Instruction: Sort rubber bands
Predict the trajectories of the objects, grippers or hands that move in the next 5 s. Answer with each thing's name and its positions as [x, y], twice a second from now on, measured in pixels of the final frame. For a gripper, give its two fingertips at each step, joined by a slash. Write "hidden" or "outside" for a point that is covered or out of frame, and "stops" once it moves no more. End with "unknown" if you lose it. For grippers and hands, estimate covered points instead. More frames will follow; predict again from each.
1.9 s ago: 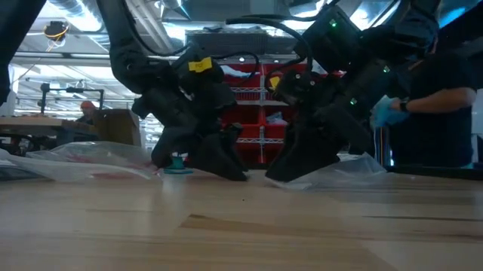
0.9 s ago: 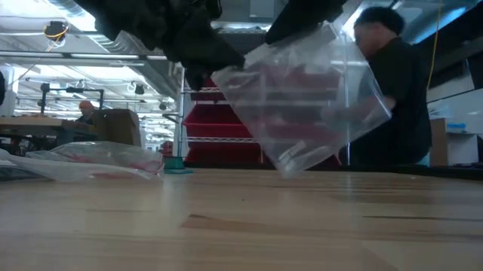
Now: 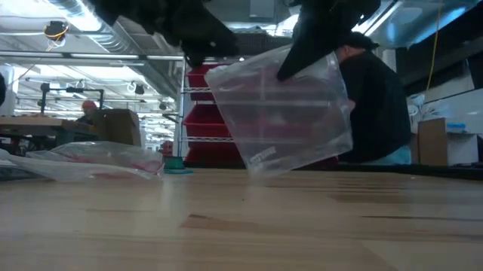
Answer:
clear plastic zipper bag: [280, 110] [239, 102] [238, 98] [236, 96] [237, 100] [238, 105] [243, 111] [250, 114] stops
robot's left gripper: [238, 53]/[236, 43] [191, 73]/[185, 64] [164, 70]/[155, 60] [194, 37]/[187, 23] [202, 41]/[201, 38] [197, 52]/[197, 52] [212, 53]/[212, 53] stops
robot's right gripper: [281, 79]/[281, 79] [245, 73]/[245, 73] [244, 68]/[244, 68] [244, 66]/[244, 66] [243, 65]/[243, 65] [243, 51]/[245, 55] [216, 30]/[220, 39] [219, 50]/[221, 55] [217, 63]/[219, 65] [220, 57]/[222, 60] [219, 55]/[220, 58]

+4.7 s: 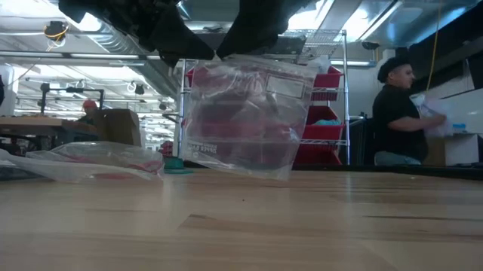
clear plastic zipper bag: [250, 115] [248, 118] [245, 120] [243, 123] [242, 123] [248, 117] [254, 111] stops
robot's right gripper: [219, 56]/[221, 59] [220, 56]/[220, 58] [226, 62]/[227, 63] [251, 80]/[251, 81] [287, 82]/[287, 83] [305, 76]/[304, 77] [283, 59]/[282, 64] [250, 30]/[249, 40] [248, 46]/[247, 55] [248, 43]/[248, 55] [238, 76]/[242, 83]

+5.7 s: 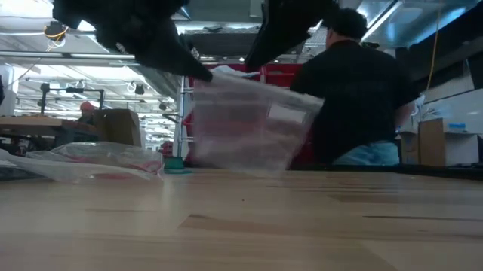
clear plastic zipper bag: [251, 123] [256, 126] [255, 126] [255, 126] [250, 127] [244, 127] [238, 127] [234, 128] [230, 122] [235, 120] [238, 127]
robot's left gripper: [210, 75]/[210, 75] [213, 84]/[213, 84] [212, 85]/[212, 85] [212, 85]/[212, 85] [212, 85]/[212, 85] [212, 85]/[212, 85] [213, 84]/[212, 84] [213, 84]/[213, 84] [205, 66]/[203, 64] [220, 49]/[214, 48] [235, 81]/[229, 90]
robot's right gripper: [249, 71]/[249, 65] [257, 63]/[256, 59] [253, 78]/[256, 73] [256, 87]/[259, 82] [255, 87]/[258, 81] [258, 100]/[261, 93] [250, 104]/[248, 94] [241, 114]/[240, 108] [248, 114]/[248, 114] stops

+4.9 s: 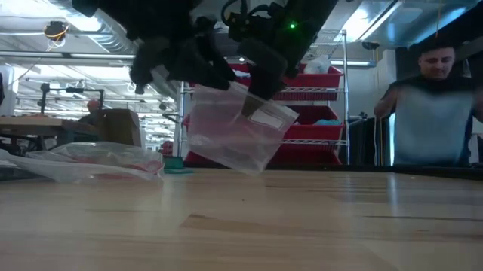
clear plastic zipper bag: [237, 126] [243, 132] [247, 133] [244, 132] [242, 131] [239, 128] [244, 125] [246, 125] [248, 124] [241, 123] [238, 123]
robot's left gripper: [234, 78]/[229, 85] [236, 91]/[230, 99] [234, 96]/[231, 99] [231, 94]/[231, 94] [223, 85]/[223, 85] [226, 82]/[226, 82] [229, 82]/[229, 82] [229, 80]/[229, 80] [238, 67]/[238, 67] [224, 47]/[219, 40] [228, 53]/[228, 49]
robot's right gripper: [246, 115]/[246, 115] [245, 116]/[245, 116] [245, 116]/[245, 116] [245, 115]/[245, 115] [245, 111]/[245, 111] [237, 109]/[237, 109] [240, 100]/[246, 100] [242, 98]/[243, 98] stops

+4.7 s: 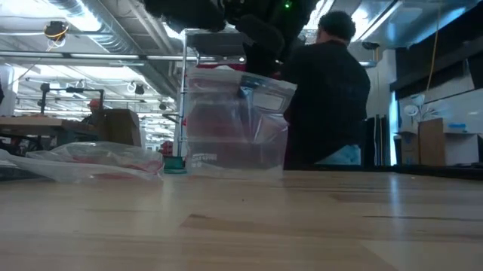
clear plastic zipper bag: [238, 123] [238, 123] [237, 123] [241, 120] [242, 119] [242, 117] [248, 113] [248, 116] [237, 119] [227, 117] [226, 117]
robot's left gripper: [224, 24]/[222, 17] [229, 63]/[229, 61] [233, 58]/[233, 58] [230, 69]/[230, 69] [234, 74]/[234, 74] [229, 85]/[229, 85] [231, 94]/[231, 94] [228, 113]/[228, 113] [225, 80]/[225, 80] [216, 32]/[216, 31] [215, 70]/[215, 65]
robot's right gripper: [241, 98]/[241, 98] [240, 97]/[240, 97] [240, 97]/[240, 97] [240, 97]/[240, 97] [239, 97]/[239, 97] [234, 94]/[234, 94] [231, 92]/[231, 92] stops

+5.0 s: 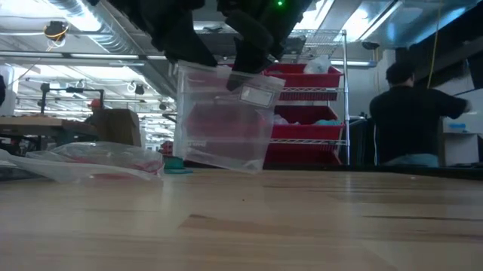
clear plastic zipper bag: [226, 117] [229, 112] [239, 102] [234, 107] [230, 111] [226, 115] [228, 118] [231, 117] [232, 113] [223, 105] [204, 85]
robot's left gripper: [215, 70]/[215, 65] [216, 87]/[215, 86] [214, 90]/[214, 90] [215, 87]/[215, 87] [213, 89]/[213, 89] [214, 86]/[214, 86] [218, 82]/[218, 82] [221, 82]/[221, 82] [208, 94]/[208, 94] [202, 93]/[202, 93] [176, 81]/[176, 81]
robot's right gripper: [230, 90]/[230, 90] [226, 87]/[226, 87] [228, 50]/[230, 51] [222, 59]/[221, 56] [229, 92]/[226, 88] [226, 94]/[224, 92] [226, 95]/[223, 94] [221, 92]/[220, 91] [237, 45]/[236, 48] [283, 42]/[281, 44] [254, 97]/[256, 98]

